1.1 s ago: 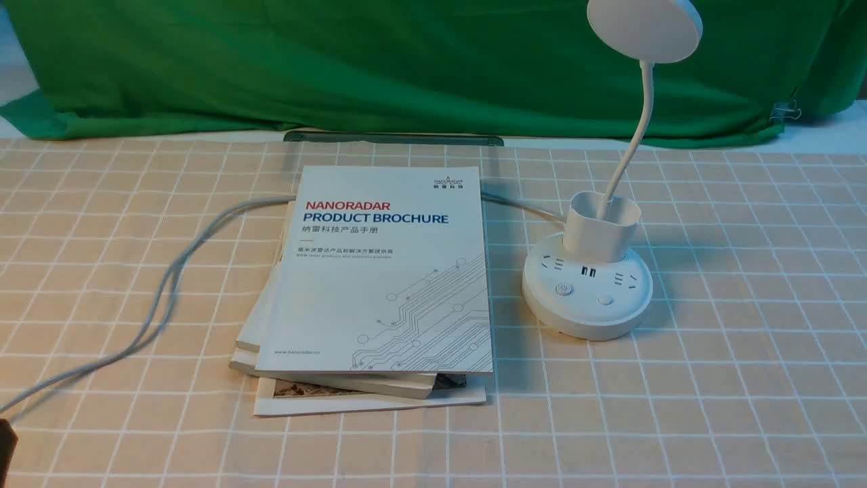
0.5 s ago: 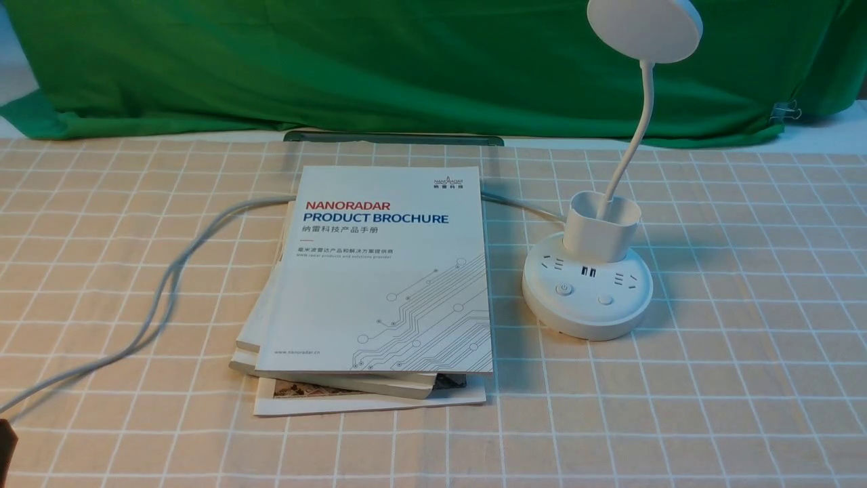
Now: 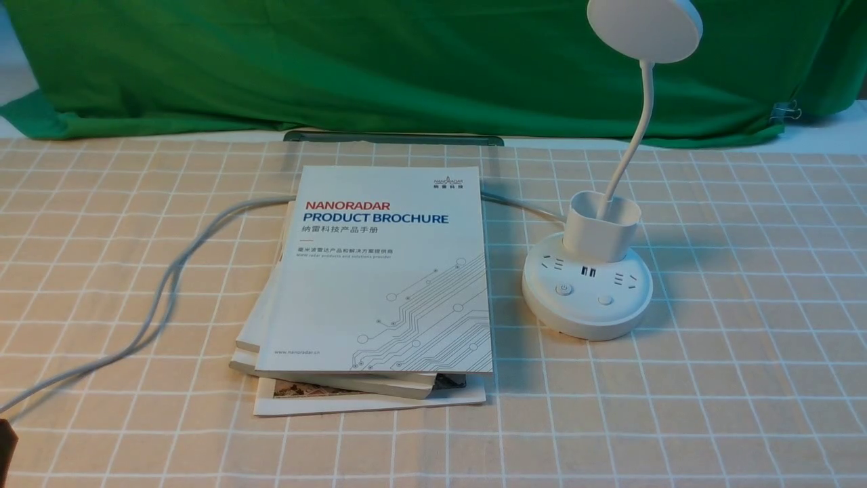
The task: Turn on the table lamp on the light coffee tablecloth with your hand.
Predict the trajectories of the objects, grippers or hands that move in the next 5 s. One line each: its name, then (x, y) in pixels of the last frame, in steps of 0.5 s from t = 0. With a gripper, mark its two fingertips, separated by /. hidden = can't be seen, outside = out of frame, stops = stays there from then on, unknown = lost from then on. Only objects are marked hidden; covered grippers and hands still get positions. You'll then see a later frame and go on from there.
robot's right gripper: outside outside outside outside (827, 242)/(831, 239) (649, 292)/(651, 290) (610, 285)/(612, 283) (606, 297)/(608, 295) (610, 291)/(612, 289) (608, 283)/(610, 281) (609, 284)/(610, 282)

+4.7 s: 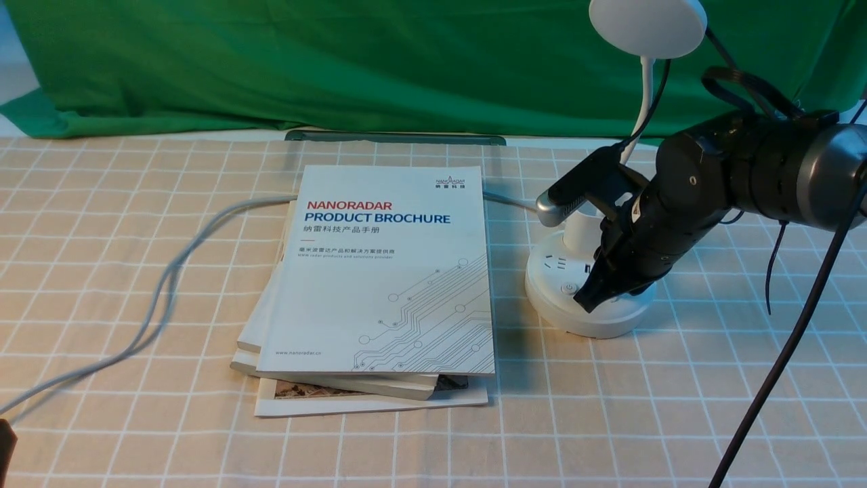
robot's right gripper: (608, 283)/(610, 281) (608, 287)/(610, 285) (620, 287)/(622, 284) (694, 306)/(697, 304) outside outside outside outside outside stops

